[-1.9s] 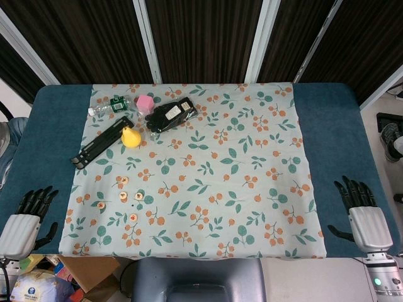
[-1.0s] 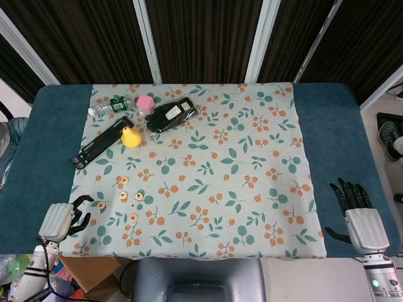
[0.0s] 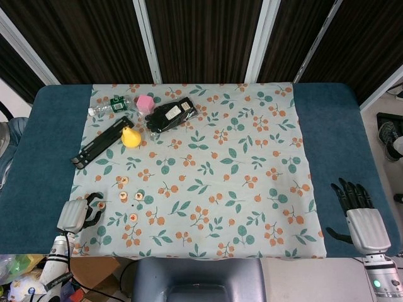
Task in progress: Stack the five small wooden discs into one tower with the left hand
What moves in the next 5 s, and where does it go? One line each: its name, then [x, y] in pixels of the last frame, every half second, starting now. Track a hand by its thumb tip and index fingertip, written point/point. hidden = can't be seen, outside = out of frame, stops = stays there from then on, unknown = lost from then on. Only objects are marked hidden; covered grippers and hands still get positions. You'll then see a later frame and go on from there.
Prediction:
small wooden disc with red character: [101, 205] [101, 206] [104, 202] [111, 195] [120, 194] [122, 195] [123, 195] [123, 195] [123, 195] hidden hidden
left robot hand: [100, 212]/[102, 198] [101, 211]/[102, 200] [103, 207]/[104, 198] [110, 200]/[111, 191] [118, 199]/[120, 189] [121, 200]/[122, 191] [121, 200]/[122, 190] [120, 199]/[122, 188] [134, 202]/[136, 189] [137, 201]/[140, 189] [139, 202]/[140, 191]

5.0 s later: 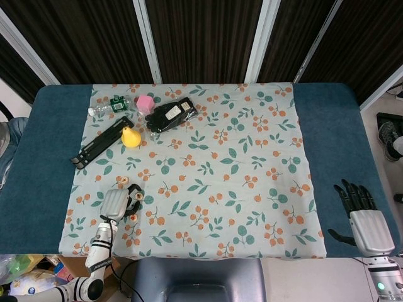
small wooden disc with black character: [139, 196] [139, 197] [134, 193] [122, 192] stops
left robot hand: [139, 202]/[140, 191] [139, 202]/[140, 192] [135, 198]/[136, 189] [122, 197]/[123, 187] [120, 197]/[122, 188] [123, 197]/[124, 188] [123, 199]/[125, 187] [123, 200]/[126, 189] [124, 196]/[126, 183] [122, 180]/[122, 168] [126, 178]/[128, 167]

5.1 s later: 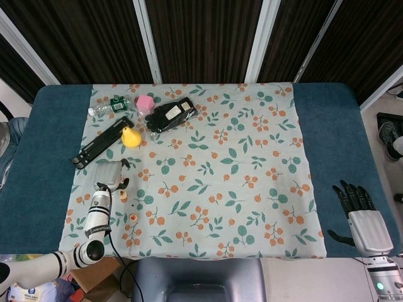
small wooden disc with black character: [125, 180] [125, 180] [125, 180] [125, 180] [124, 179] [124, 178] [124, 178] [125, 178] [124, 178] [122, 190] [122, 191]
left robot hand: [127, 179]/[129, 167] [127, 179]/[128, 167] [128, 181]/[130, 169] [128, 182]/[130, 171] [127, 183]/[128, 172] [125, 183]/[126, 172] [125, 182]/[125, 173] [125, 181]/[125, 173] [125, 183]/[125, 174] [122, 195]/[123, 185] [122, 196]/[123, 187]
right robot hand: [328, 231]/[333, 186] [328, 231]/[333, 186] [327, 232]/[332, 187] [327, 232]/[331, 187] [326, 232]/[330, 187] [326, 232]/[329, 187] [326, 232]/[330, 187] [326, 232]/[330, 187] [326, 233]/[329, 188] stops

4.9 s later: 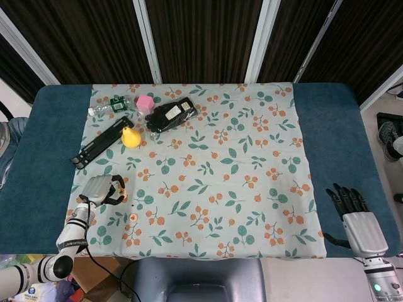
small wooden disc with red character: [133, 217] [133, 217] [133, 217] [133, 217] [133, 217] [133, 217] [133, 217] [133, 217] [133, 218] [132, 215] [120, 190]
left robot hand: [123, 196]/[123, 187] [120, 196]/[122, 187] [120, 198]/[123, 186] [122, 201]/[126, 186] [123, 218]/[127, 202] [127, 223]/[130, 208] [131, 224]/[134, 211] [132, 224]/[135, 212] [132, 223]/[135, 214] [131, 220]/[134, 211] [120, 195]/[122, 186]

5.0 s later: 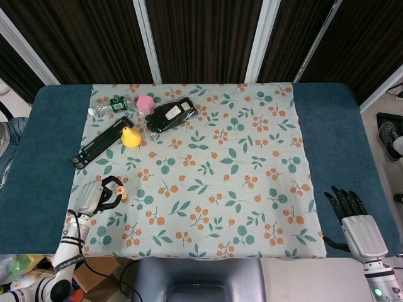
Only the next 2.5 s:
left robot hand: [120, 195]/[122, 186] [117, 193]/[118, 183] [117, 195]/[119, 186] [118, 196]/[120, 185] [109, 195]/[111, 177] [76, 230]/[75, 199]

